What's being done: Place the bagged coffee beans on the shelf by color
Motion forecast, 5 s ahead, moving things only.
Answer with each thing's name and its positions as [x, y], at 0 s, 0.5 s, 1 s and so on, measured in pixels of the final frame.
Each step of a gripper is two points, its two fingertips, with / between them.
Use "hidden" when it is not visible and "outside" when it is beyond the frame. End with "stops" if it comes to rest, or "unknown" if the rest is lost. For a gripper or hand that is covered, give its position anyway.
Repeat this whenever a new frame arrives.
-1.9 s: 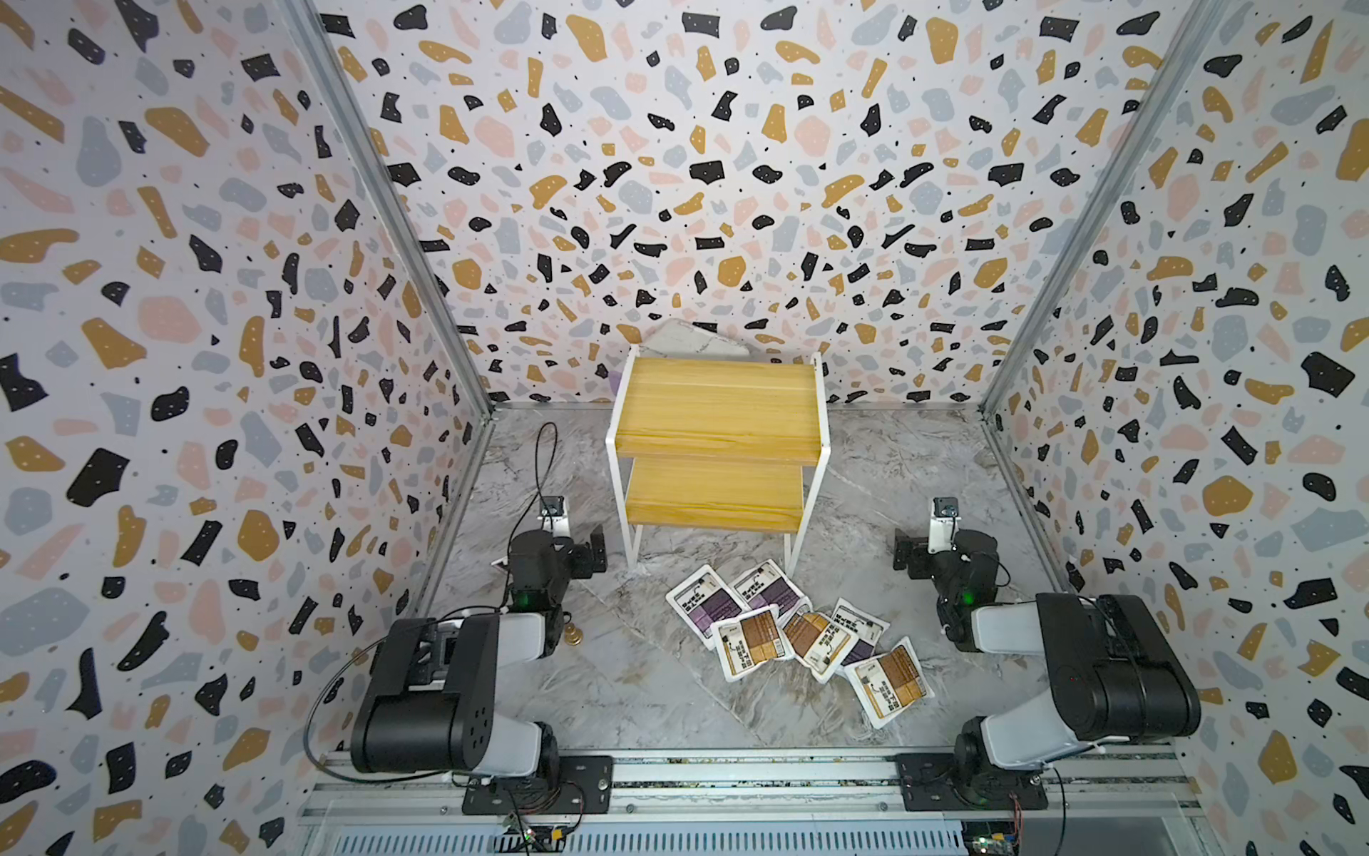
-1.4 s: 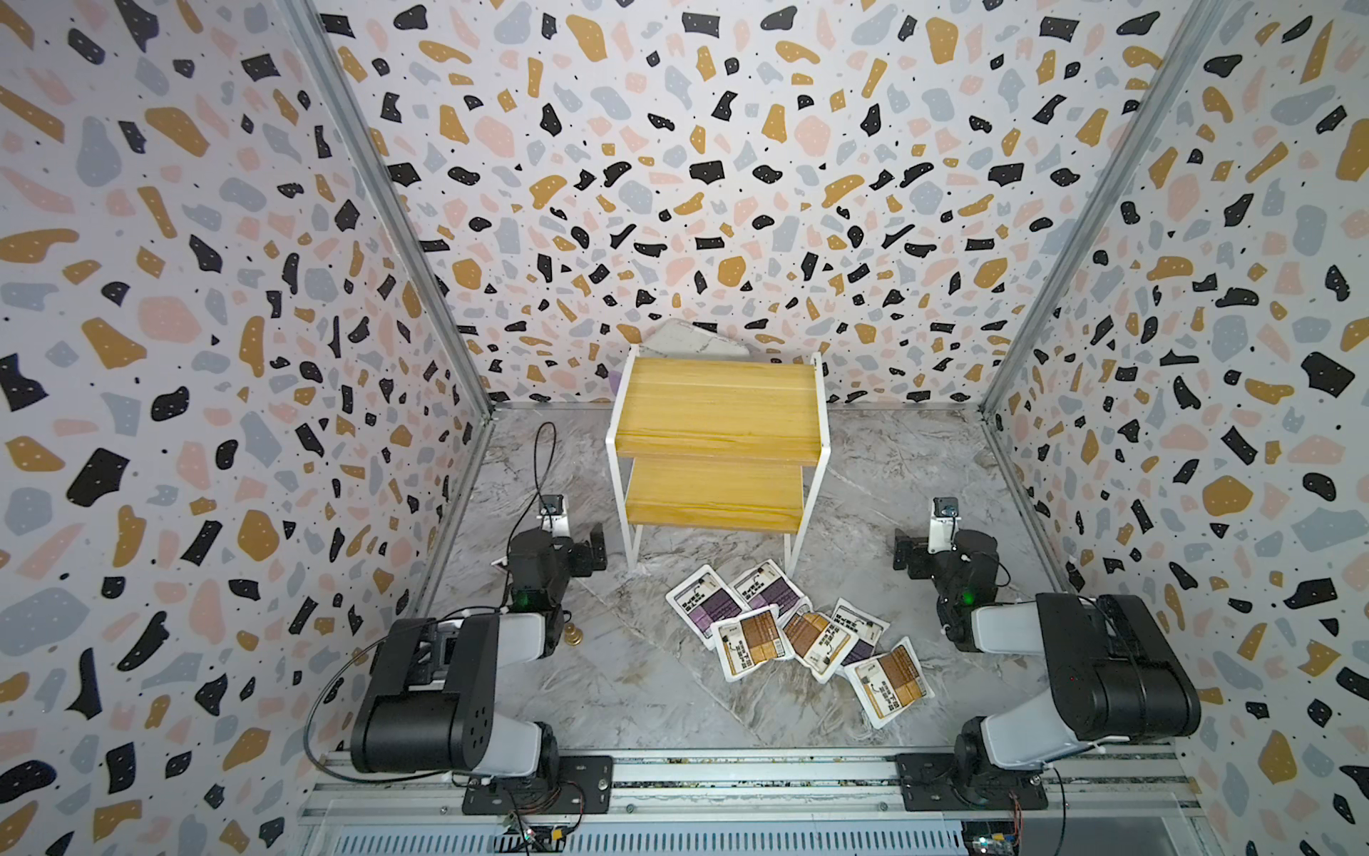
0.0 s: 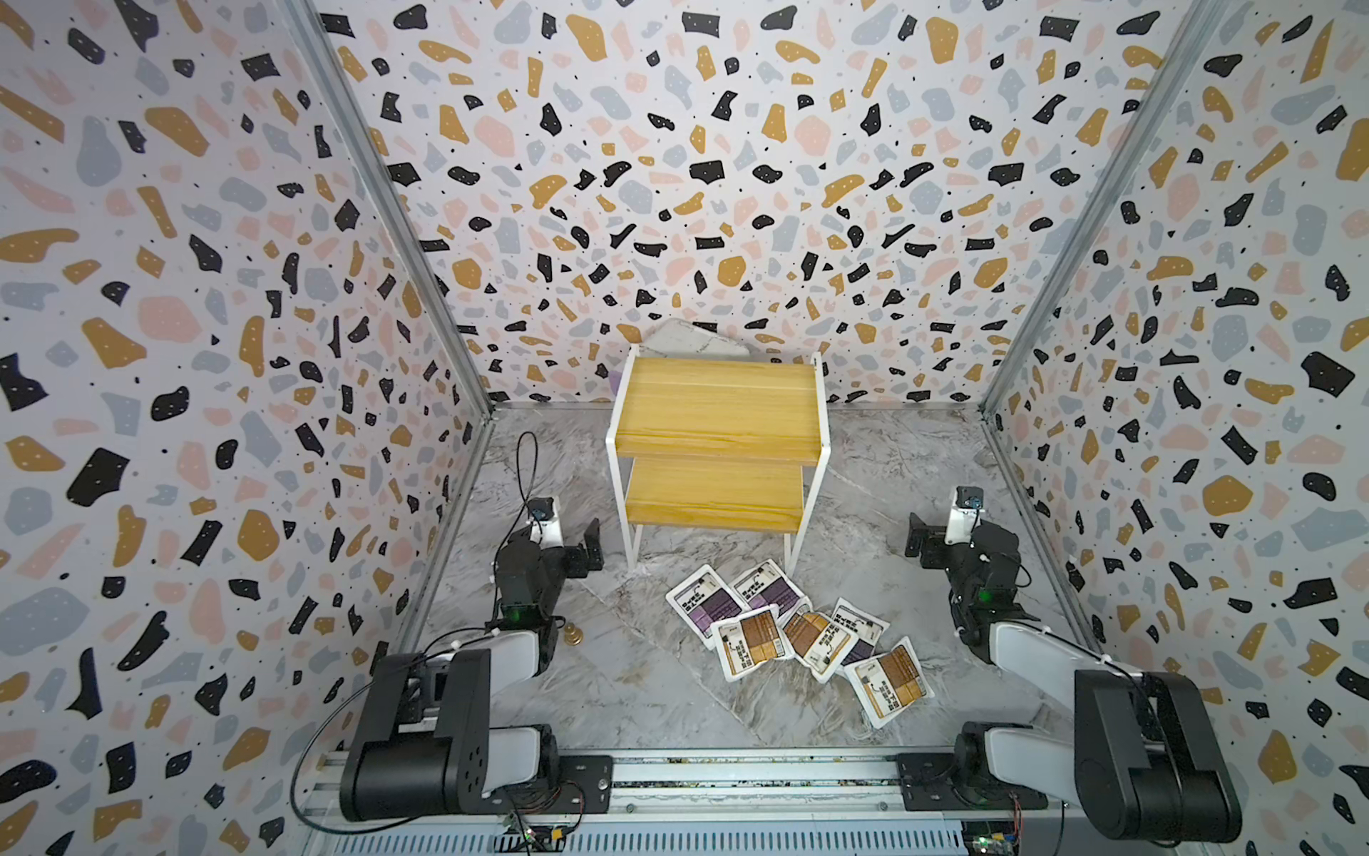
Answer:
orange coffee bag: [819, 642] [819, 642] [819, 642] [819, 642] [819, 642] [819, 642] [819, 642] [819, 642] [816, 640] [820, 630] [868, 586]
robot's left gripper: [543, 523]/[598, 523] [529, 474]/[587, 467] [555, 533]/[606, 506] [593, 623]/[649, 600] [669, 656]/[723, 647] [703, 666]/[749, 651] [716, 662]/[759, 647] [717, 664]/[761, 649] [719, 666]/[762, 651] [722, 662]/[765, 647] [722, 642]/[764, 630]
robot's right gripper: [914, 515]/[970, 518] [940, 457]/[997, 471] [913, 467]/[961, 490] [902, 555]/[955, 582] [874, 624]/[921, 645] [850, 645]/[880, 663] [844, 646]/[869, 659] [842, 643]/[862, 653] [842, 639]/[851, 644] [851, 629]/[851, 629] [881, 596]/[881, 596]

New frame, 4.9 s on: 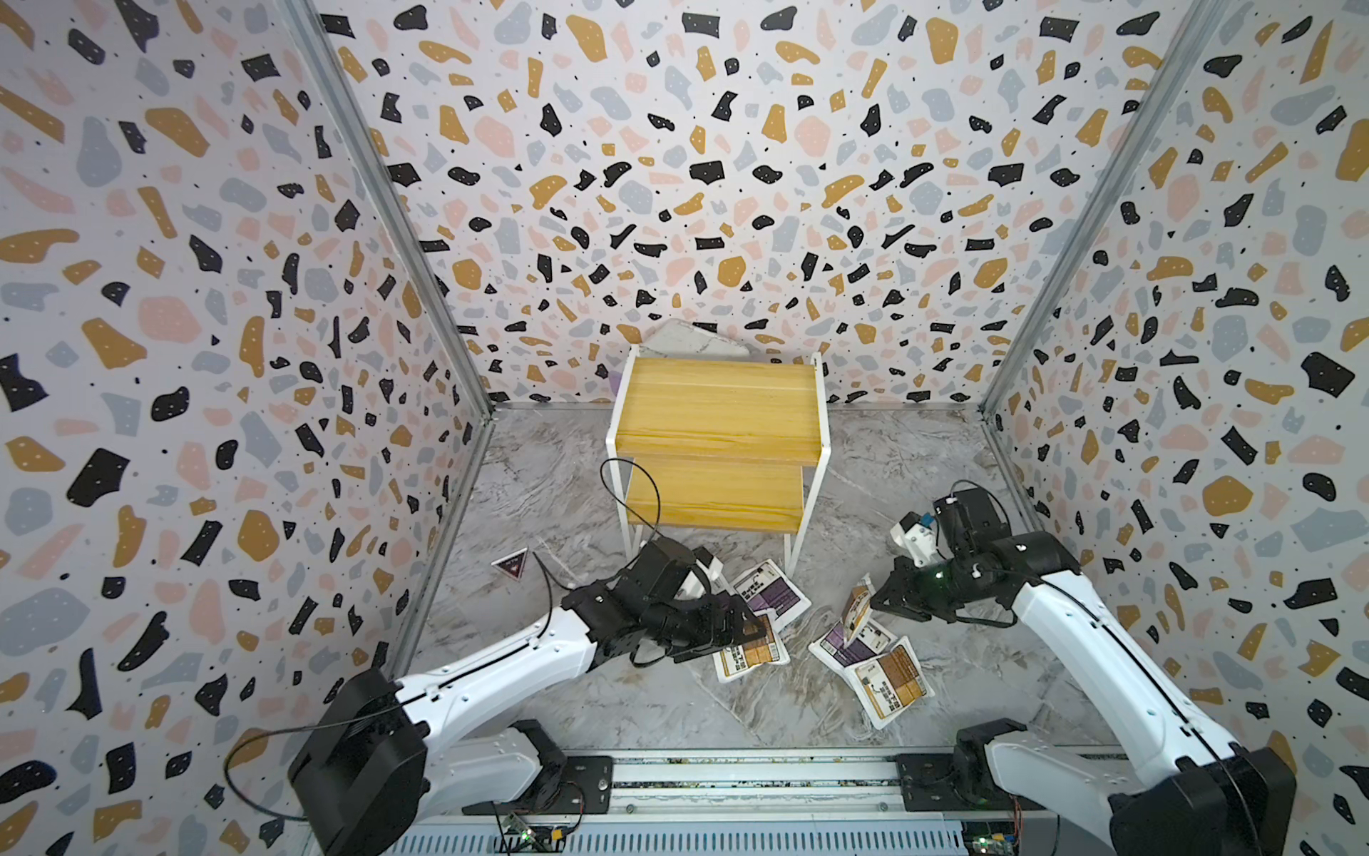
orange coffee bag: [858, 608] [907, 496] [853, 366] [736, 387] [706, 401] [696, 412] [696, 414] [695, 415] [676, 411] [667, 406] [665, 404]
robot's left gripper: [722, 646]/[765, 633] [727, 607]/[765, 596] [685, 535]/[718, 517] [640, 493]/[668, 460] [613, 487]/[644, 448] [609, 487]/[639, 446] [617, 484]/[644, 442] [617, 491]/[644, 450] [618, 494]/[645, 453] stops
robot's right gripper: [872, 604]/[873, 604] [920, 494]/[920, 494] [874, 348]/[874, 348] [755, 373]/[755, 373] [728, 414]/[729, 414] [718, 425]/[731, 433] [739, 442]/[760, 445] [717, 430]/[733, 432] [691, 429]/[704, 431] [680, 423]/[692, 426] [675, 417]/[693, 422]

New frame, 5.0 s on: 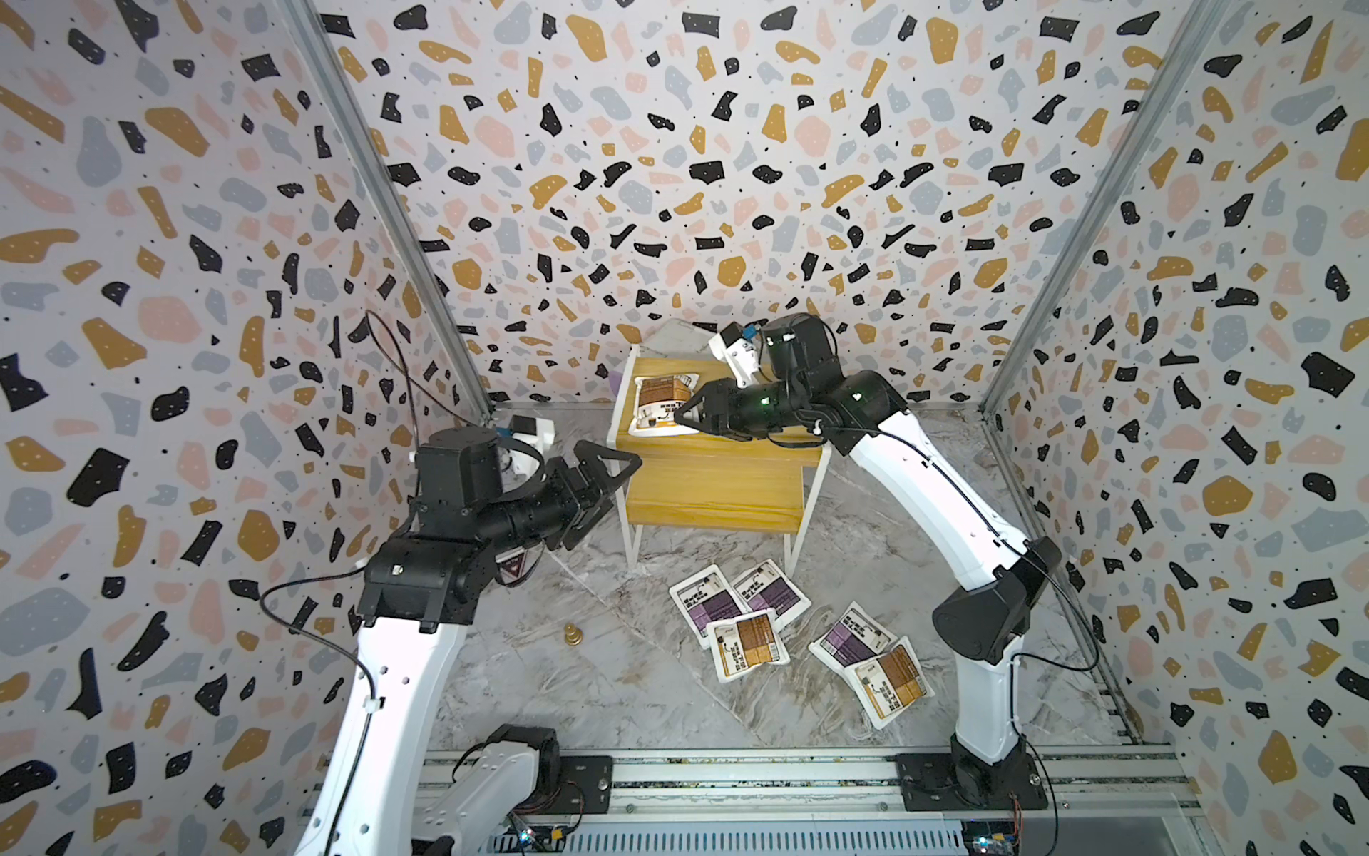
orange coffee bag: [747, 644] [747, 644] [747, 644] [747, 644] [747, 644] [747, 644] [747, 644] [748, 643] [751, 639] [761, 624] [750, 583]
robot's left gripper: [610, 501]/[639, 459] [613, 500]/[641, 460] [654, 579]/[693, 551] [663, 641]/[703, 616] [682, 657]/[720, 633] [698, 654]/[734, 630] [705, 655]/[741, 632] [713, 652]/[748, 630] [718, 650]/[753, 629] [710, 636]/[747, 622] [700, 586]/[740, 595]
robot's right gripper: [675, 417]/[693, 422] [712, 425]/[738, 426] [766, 517]/[789, 515] [805, 631]/[829, 633] [790, 663]/[812, 669] [774, 661]/[795, 666] [772, 658]/[791, 664] [771, 651]/[786, 655] [779, 652]/[781, 652] [791, 639]/[792, 639] [788, 597]/[788, 597]

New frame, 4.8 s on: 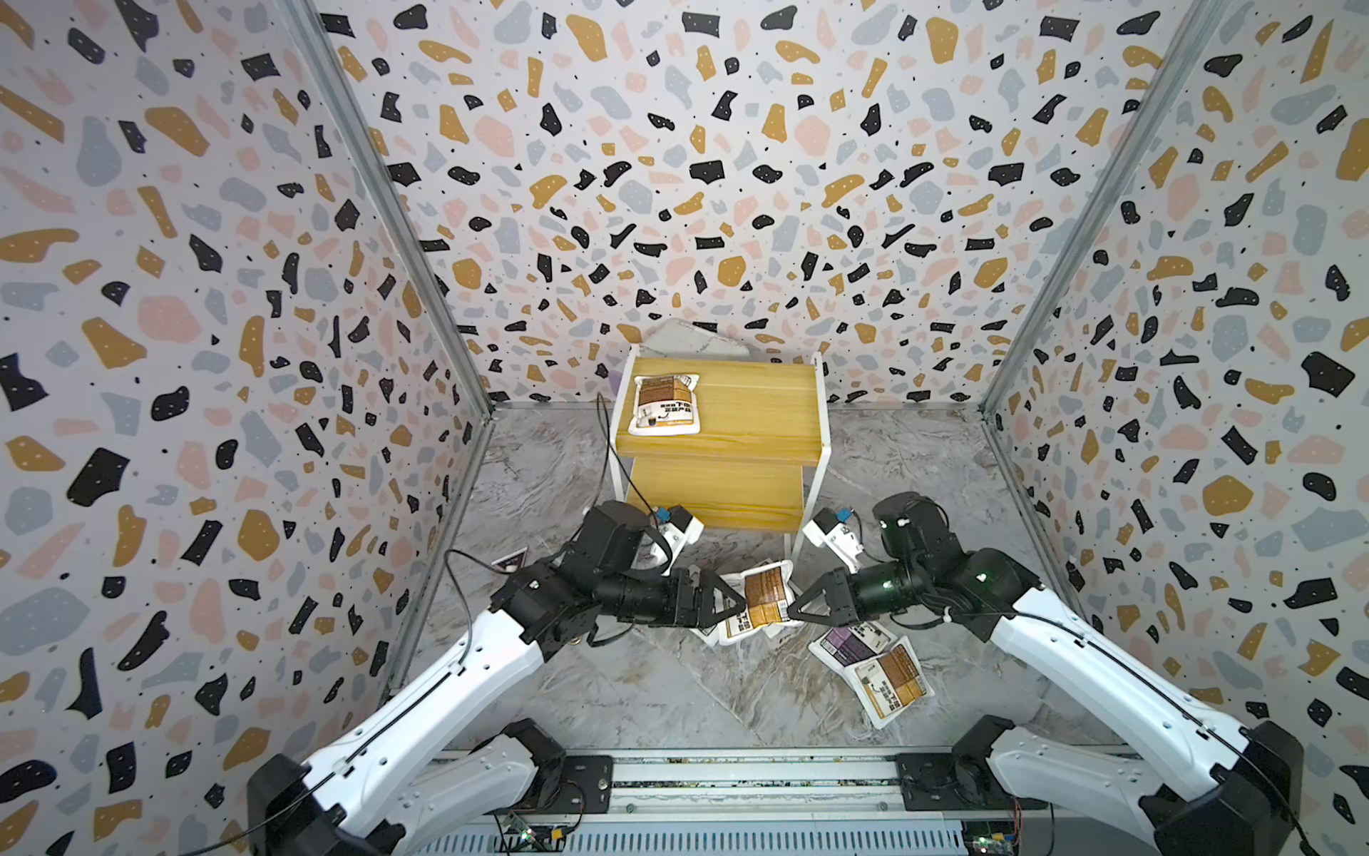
orange coffee bag: [755, 601] [738, 551] [721, 511] [717, 510] [715, 508] [717, 485] [701, 417] [697, 394] [697, 390] [701, 403] [743, 394]
robot's left gripper: [705, 606]/[745, 606] [676, 549]/[719, 568] [697, 492]/[720, 487] [710, 486]/[721, 480] [714, 485]/[716, 484] [708, 465]/[712, 463] [682, 397]/[685, 393] [679, 376]/[681, 372] [680, 374]/[682, 370] [675, 399]/[688, 377] [621, 455]/[647, 433]
robot's right gripper: [789, 613]/[789, 613] [785, 557]/[785, 557] [766, 525]/[766, 525] [762, 521]/[762, 521] [762, 520]/[762, 520] [774, 486]/[775, 486] [759, 427]/[754, 442] [714, 402]/[708, 420] [709, 396]/[706, 403] [710, 408]/[709, 411] [764, 397]/[764, 399]

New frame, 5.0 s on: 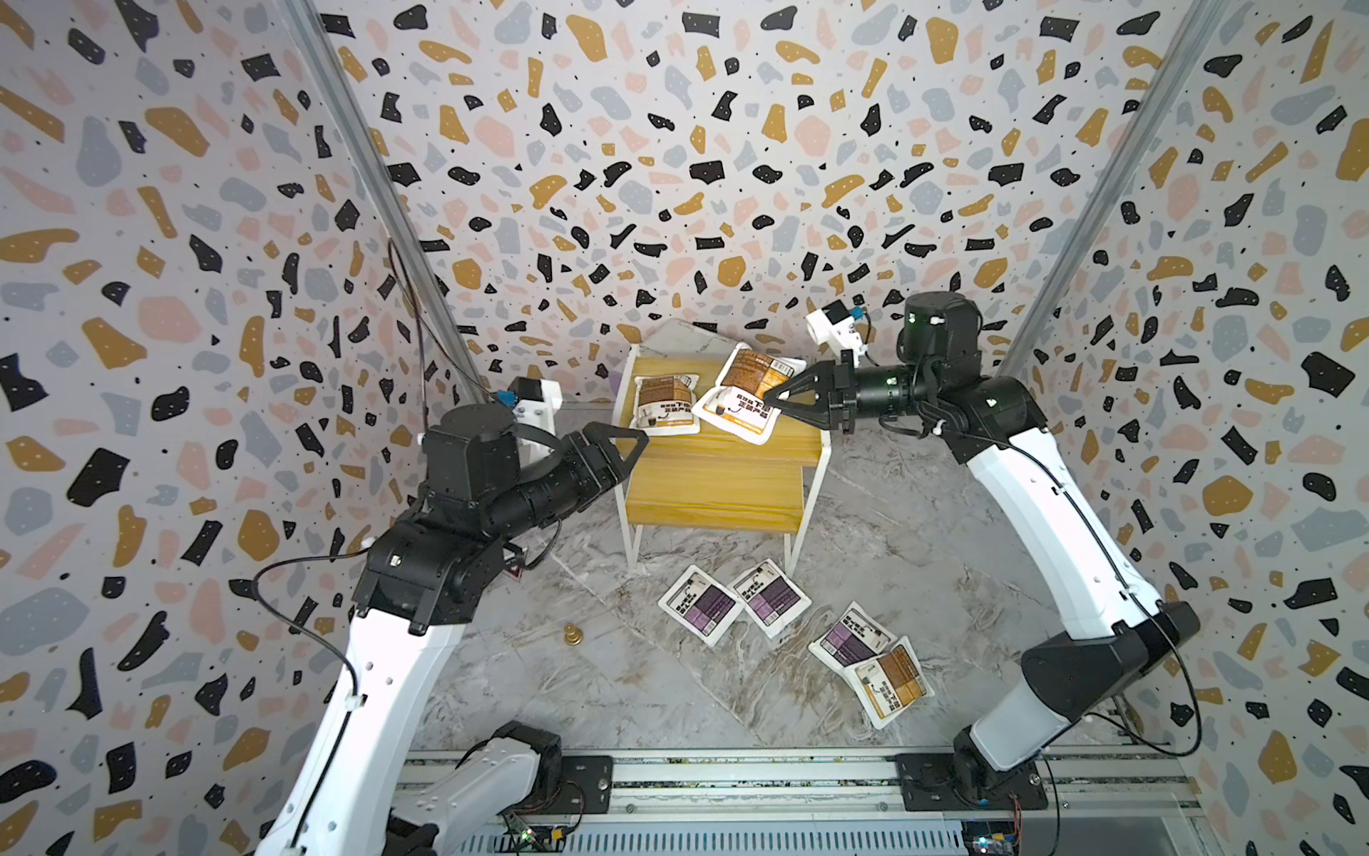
robot's left gripper: [619, 458]/[646, 436] [612, 487]/[644, 468] [611, 489]/[643, 470] [607, 494]/[639, 476] [606, 501]/[637, 482] [627, 506]/[654, 485] [637, 527]/[660, 504] [637, 529]/[662, 507] [637, 529]/[663, 507] [654, 534]/[682, 514] [710, 601]/[748, 597]
robot's right gripper: [762, 401]/[763, 403] [749, 412]/[753, 416] [744, 406]/[757, 418] [737, 383]/[751, 397] [740, 384]/[756, 397] [768, 400]/[786, 407] [740, 460]/[760, 463] [724, 448]/[743, 452] [712, 437]/[730, 443] [763, 459]/[782, 463] [861, 582]/[896, 599]

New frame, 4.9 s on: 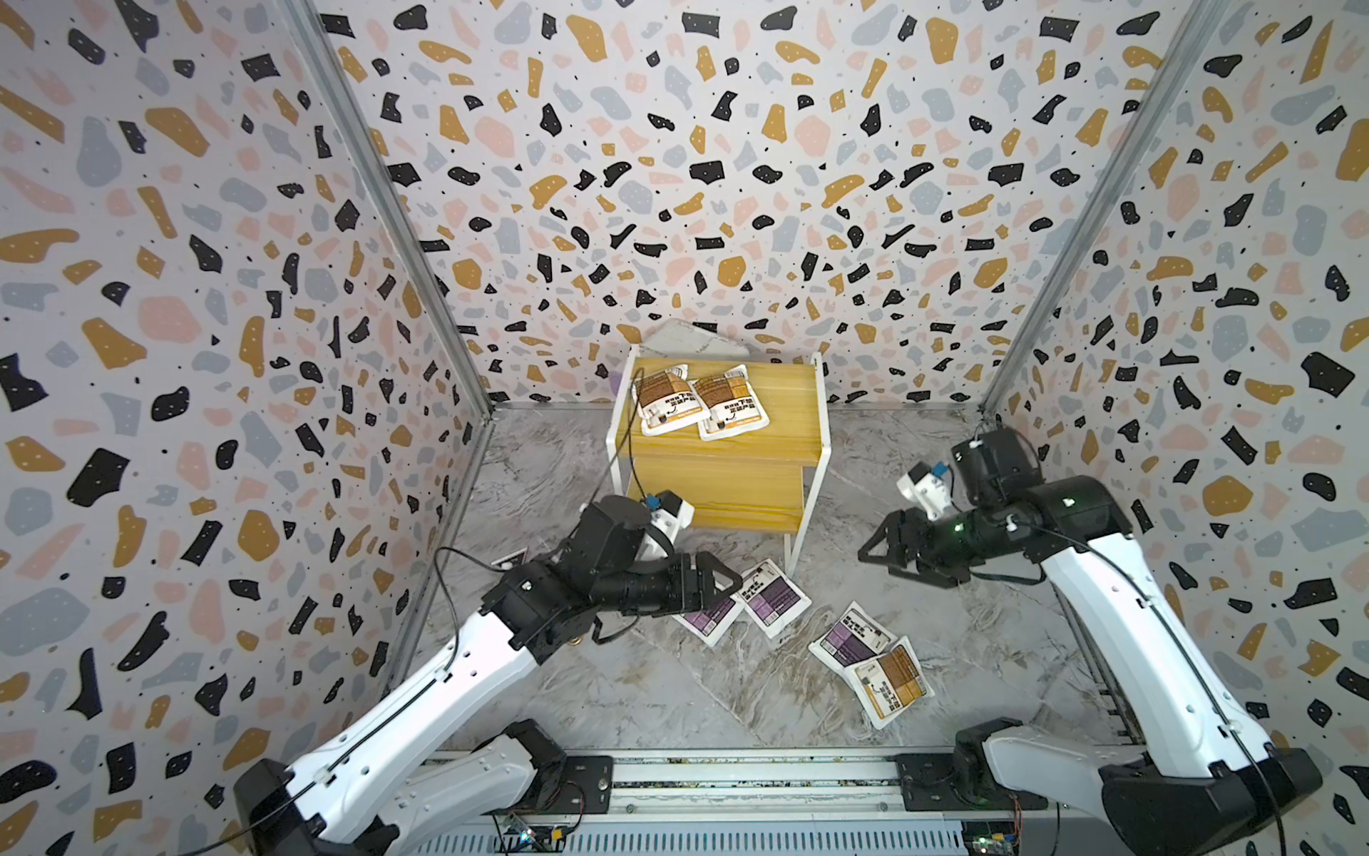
orange coffee bag: [888, 683] [888, 683] [888, 683] [882, 681] [850, 651] [849, 651] [848, 650] [842, 646] [842, 644] [846, 630] [886, 538]
purple coffee bag: [851, 640] [851, 640] [851, 640] [849, 640] [827, 619] stops
robot's left gripper: [706, 590]/[743, 584] [706, 615]/[753, 615] [692, 619]/[740, 622] [685, 622]/[734, 627] [690, 619]/[740, 623] [699, 618]/[748, 622] [692, 619]/[741, 623] [686, 622]/[736, 627] [680, 626]/[730, 631] [678, 626]/[729, 631] [669, 585]/[721, 590]
robot's right gripper: [859, 559]/[889, 573] [877, 667]/[935, 700] [867, 669]/[919, 710] [860, 663]/[909, 702] [824, 618]/[868, 644] [841, 644]/[880, 665] [842, 648]/[876, 665] [837, 649]/[866, 666] [841, 646]/[859, 657] [853, 644]/[858, 646] [891, 558]/[896, 559]

